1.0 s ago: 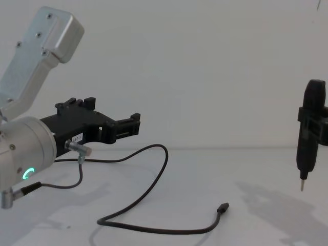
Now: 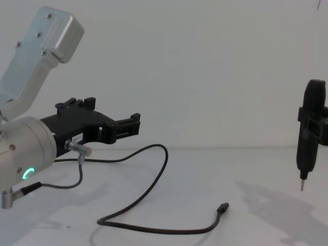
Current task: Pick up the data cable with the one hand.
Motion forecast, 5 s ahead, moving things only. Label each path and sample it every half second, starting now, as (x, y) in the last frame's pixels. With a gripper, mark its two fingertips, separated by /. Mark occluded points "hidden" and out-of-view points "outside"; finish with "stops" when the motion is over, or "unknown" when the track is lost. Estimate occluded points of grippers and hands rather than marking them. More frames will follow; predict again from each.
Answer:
left gripper: (91, 102)/(137, 119) (105, 112)/(147, 132) (118, 121)/(158, 146) (131, 139)/(164, 174) (139, 170)/(160, 221) (144, 193)/(157, 243) (150, 205)/(159, 245) (157, 210)/(167, 245) (164, 215)/(174, 245) (169, 224)/(179, 245) (171, 229)/(175, 238)

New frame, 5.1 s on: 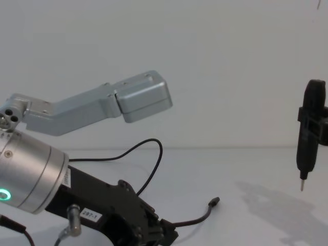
black data cable: (140, 191) (147, 189) (154, 188) (157, 183) (154, 172) (152, 165) stops
black test pen: (310, 131) (317, 125) (323, 119) (327, 108) (327, 93) (322, 82) (312, 79) (301, 76) (297, 83) (294, 90) (291, 96)
left gripper: (172, 230)/(174, 237) (180, 227)/(181, 233) (187, 223)/(189, 230) (192, 213)/(193, 220) (190, 193)/(192, 200) (190, 180)/(191, 187) (190, 179)/(191, 186) stops
right gripper: (301, 114)/(319, 113) outside outside outside outside outside outside (302, 52)/(315, 57) (297, 59)/(310, 64) (292, 67)/(305, 72) (289, 73)/(301, 77)

